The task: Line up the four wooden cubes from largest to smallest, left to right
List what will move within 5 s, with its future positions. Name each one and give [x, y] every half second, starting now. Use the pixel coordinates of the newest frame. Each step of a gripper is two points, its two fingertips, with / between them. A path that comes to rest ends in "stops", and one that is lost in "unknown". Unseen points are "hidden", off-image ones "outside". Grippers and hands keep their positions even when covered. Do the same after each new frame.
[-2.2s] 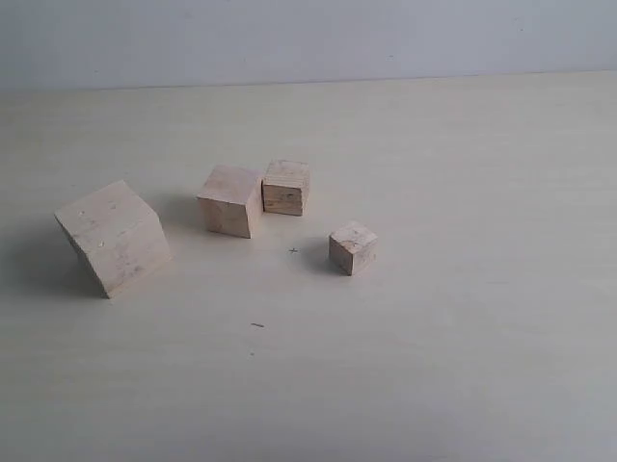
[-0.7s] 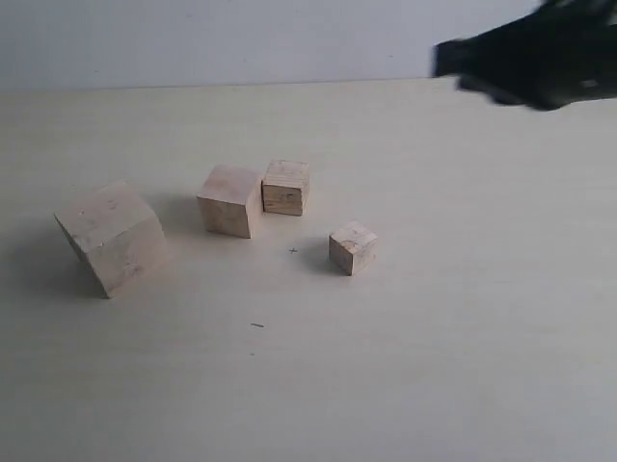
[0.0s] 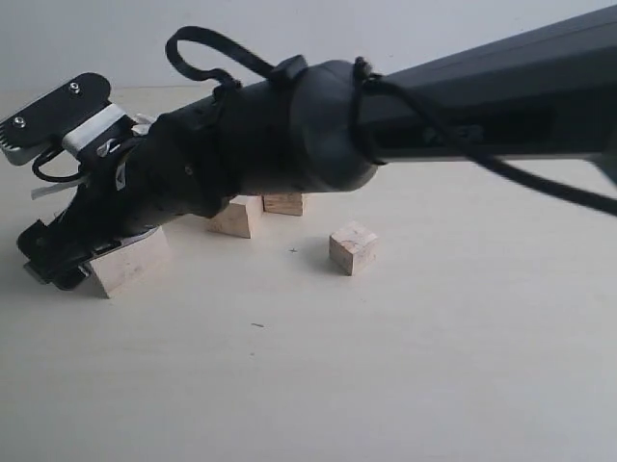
largest wooden cube: [114, 238] [114, 238] [112, 281] [109, 324] [127, 311] [145, 290] stops
robot's right gripper: [39, 257]/[128, 188] [63, 262]/[144, 209] [89, 278]/[147, 216] [109, 383]/[137, 298] [148, 352]/[163, 271] [152, 337]/[162, 262] [152, 336]/[163, 262] [133, 305]/[158, 217] [146, 119]/[200, 30] [241, 148]/[290, 86] [219, 200]/[260, 144]

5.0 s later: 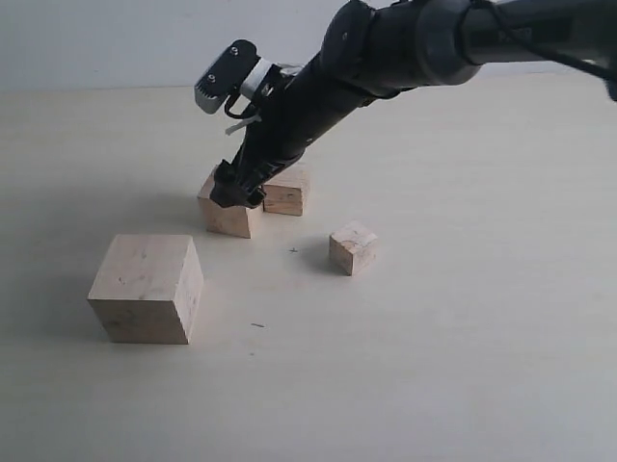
largest wooden cube: [146, 288] [146, 288] [146, 288] [143, 287] [133, 284] stops
second-largest wooden cube: [231, 200] [236, 195] [251, 241] [254, 279] [214, 282] [206, 283] stops
small striped wooden cube: [286, 187] [291, 187] hidden hidden [291, 187] hidden [291, 187] [295, 178] [299, 168] [304, 157] [280, 247]
robot's right gripper: [219, 200]/[260, 144] [215, 203]/[238, 169] [227, 154]/[246, 110] [228, 318]/[240, 267] [190, 313]/[202, 260] [190, 313]/[201, 259] [188, 216]/[222, 129] [293, 163]/[342, 106] [282, 192]/[320, 149] [293, 165]/[316, 133] [284, 285]/[292, 244]

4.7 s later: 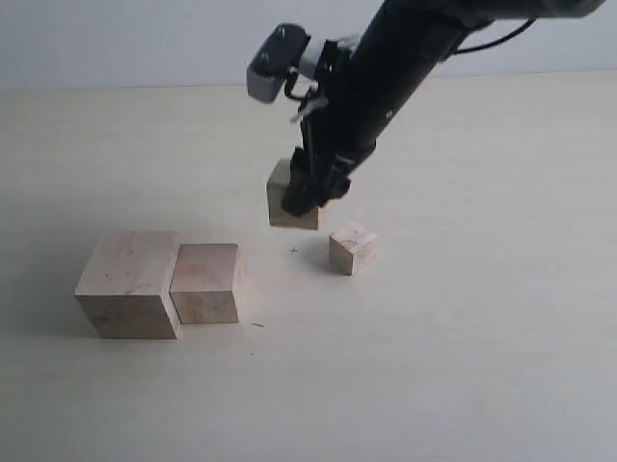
small striped wooden cube: [295, 195] [270, 282] [259, 281] [256, 278] stops
smallest wooden cube: [353, 247] [353, 247] [353, 247] [353, 247] [353, 247] [353, 247] [348, 231] [335, 237] [310, 281] [301, 287] [297, 283]
robot's right gripper: [290, 212]/[305, 176] [269, 306]/[275, 264] [257, 307]/[263, 263] [254, 303]/[260, 260] [240, 282]/[256, 201] [347, 216]/[403, 176] [339, 261]/[366, 240] [324, 252]/[334, 219] [315, 307]/[315, 271] [297, 302]/[295, 267] [295, 302]/[293, 267]

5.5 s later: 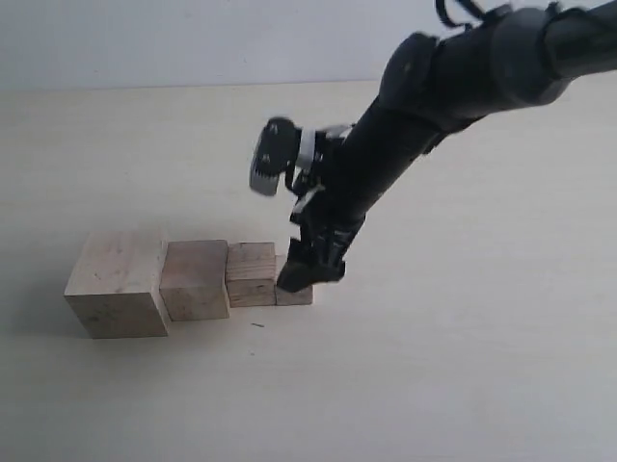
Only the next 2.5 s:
robot's right gripper: [285, 291]/[296, 229] [452, 16]/[455, 14] outside outside outside outside

